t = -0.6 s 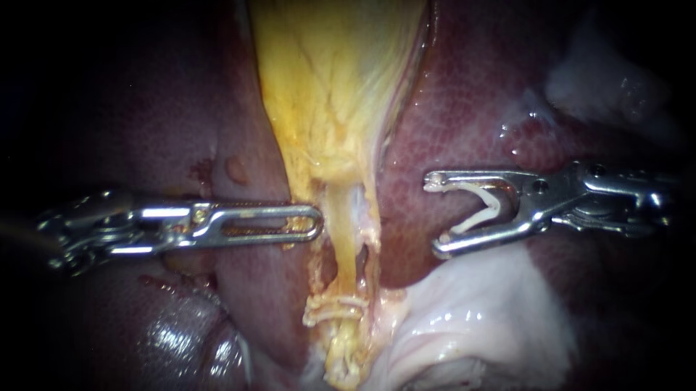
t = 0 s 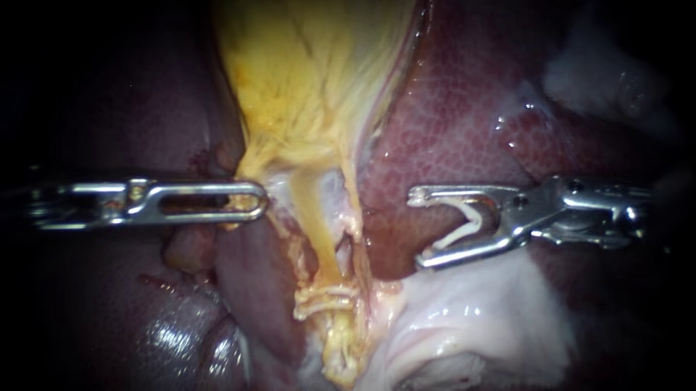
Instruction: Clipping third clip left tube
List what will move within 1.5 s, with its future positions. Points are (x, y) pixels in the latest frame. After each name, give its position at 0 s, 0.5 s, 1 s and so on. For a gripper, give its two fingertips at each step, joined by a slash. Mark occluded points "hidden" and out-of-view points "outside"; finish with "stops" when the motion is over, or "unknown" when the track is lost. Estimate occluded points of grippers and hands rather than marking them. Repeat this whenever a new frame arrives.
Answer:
white surgical clip: (454, 224) (399, 248) (344, 272) (316, 283)
yellow gallbladder with ducts: (315, 117) (308, 117) (301, 117) (301, 117)
left gripper: (268, 200)/(264, 204) (256, 197)/(253, 201) (245, 194)/(241, 199) (245, 193)/(241, 197)
right gripper: (409, 195)/(416, 262) (363, 222)/(364, 283) (316, 249)/(311, 304) (279, 261)/(287, 316)

